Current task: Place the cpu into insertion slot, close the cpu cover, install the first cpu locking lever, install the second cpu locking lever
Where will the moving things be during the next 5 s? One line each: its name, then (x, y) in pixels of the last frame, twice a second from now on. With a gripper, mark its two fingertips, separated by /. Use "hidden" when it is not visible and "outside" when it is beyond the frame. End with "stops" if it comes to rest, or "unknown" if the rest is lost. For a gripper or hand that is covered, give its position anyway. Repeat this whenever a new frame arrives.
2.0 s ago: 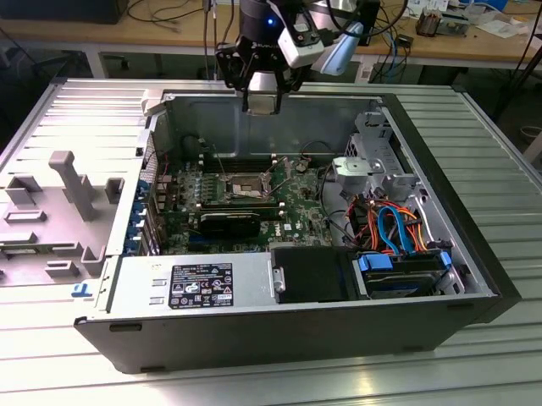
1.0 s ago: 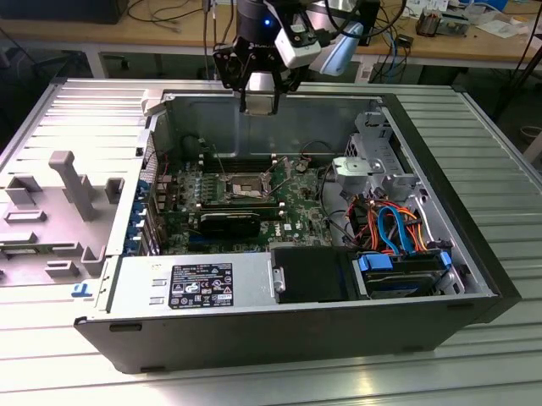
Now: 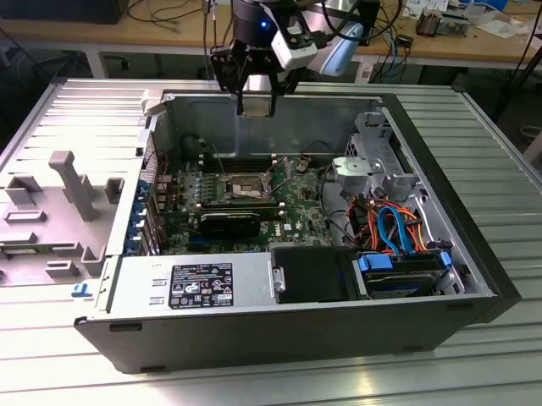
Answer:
square silver CPU chip: (257, 107) (255, 109) (254, 110) (253, 111) (252, 111) (250, 112) (248, 112) (247, 112) (245, 113) stops
gripper: (269, 113)/(241, 112) (268, 115)/(241, 115) (267, 116)/(240, 116) (266, 116)/(239, 116) (264, 117)/(237, 117) (263, 117)/(236, 117) (261, 118)/(234, 118) (259, 118)/(232, 118) (258, 119)/(230, 119) stops

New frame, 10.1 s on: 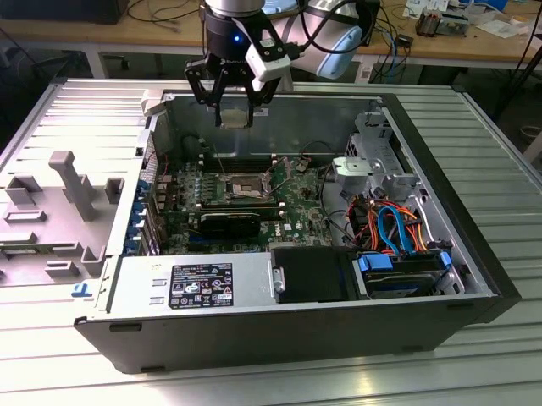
square silver CPU chip: (234, 118) (233, 118) (233, 120) (233, 123) (233, 126) (233, 128) stops
gripper: (247, 123)/(220, 124) (247, 124)/(219, 124) (246, 125)/(219, 126) (246, 129)/(219, 129) (246, 132)/(219, 132) stops

